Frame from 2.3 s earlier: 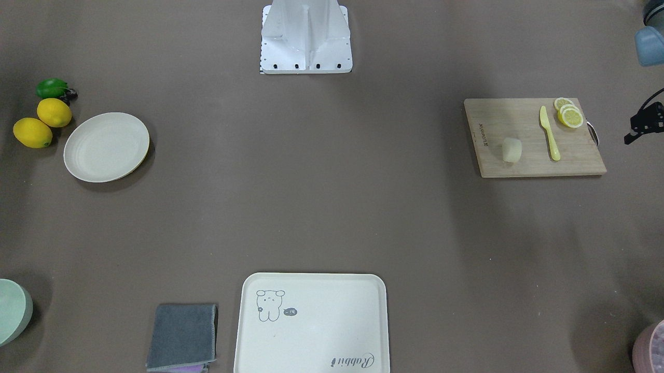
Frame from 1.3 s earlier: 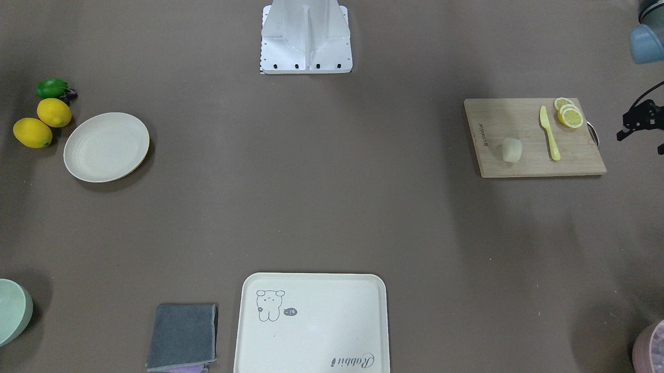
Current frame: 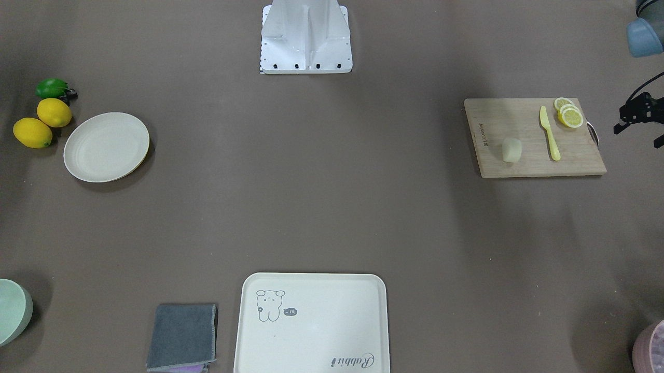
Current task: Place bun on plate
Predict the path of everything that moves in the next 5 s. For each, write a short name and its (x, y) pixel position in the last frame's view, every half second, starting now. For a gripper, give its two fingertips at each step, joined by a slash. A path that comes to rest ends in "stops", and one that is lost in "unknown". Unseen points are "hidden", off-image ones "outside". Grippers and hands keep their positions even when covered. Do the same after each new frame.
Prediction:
round cream plate: (107, 147) (107, 147) (107, 147) (107, 148) (108, 151) (109, 154) (145, 155) (224, 153) (298, 151) (307, 148) (309, 149)
robot's left gripper: (654, 145)/(617, 132) (656, 144)/(618, 130) (656, 147)/(619, 134) (655, 148)/(618, 134) (654, 149)/(616, 134) (654, 149)/(616, 134) (654, 148)/(616, 132) (650, 134)/(614, 120) (602, 128)/(568, 118) (554, 139)/(521, 130) (533, 152)/(500, 143)
robot's right gripper: outside outside (14, 148)/outside (59, 153)/(27, 164) (72, 164)/(54, 171) (75, 166)/(69, 168) (94, 167)/(93, 168) (182, 169)/(180, 170) (263, 150)/(261, 150) (275, 145)/(274, 145) (273, 148)/(272, 149)

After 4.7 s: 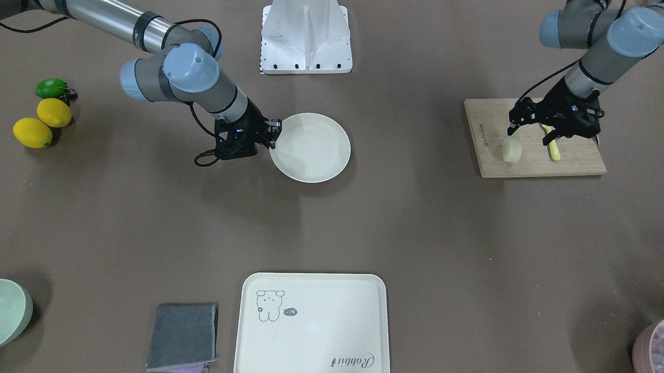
pale steamed bun: (511, 150) (511, 150) (510, 151) (503, 153) (496, 154) (453, 154) (368, 151) (321, 151) (312, 154) stops
robot's left gripper: (543, 143)/(510, 134) (532, 155)/(500, 146) (525, 154)/(497, 147) (519, 152)/(504, 148) (507, 153)/(496, 150) (438, 159)/(426, 156) (348, 146)/(336, 144) (322, 153)/(311, 152) (316, 154)/(304, 153) (320, 150)/(296, 148) (392, 152)/(355, 147)
robot's right gripper: (275, 146)/(273, 146) (273, 149)/(271, 149) (278, 153)/(258, 155) (282, 153)/(249, 155) (281, 154)/(249, 156) (258, 167)/(224, 169) (185, 182)/(150, 186) (134, 180)/(99, 187) (113, 176)/(78, 184) (91, 175)/(55, 184) (73, 175)/(36, 185)

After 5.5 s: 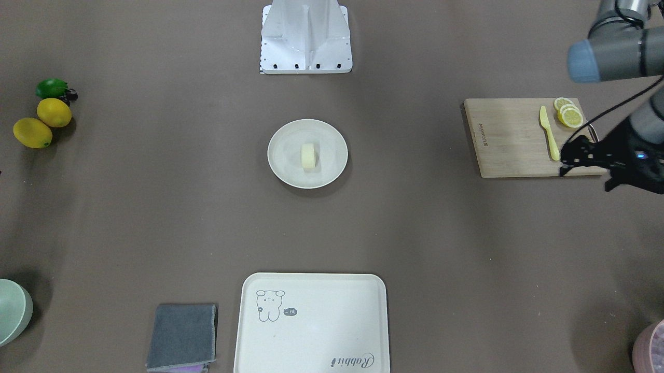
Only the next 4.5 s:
robot's left gripper: (599, 188)/(557, 174) outside outside outside/(662, 154) outside/(654, 153) outside/(656, 153) outside stops
robot's right gripper: (1, 177)/outside outside outside outside outside stops

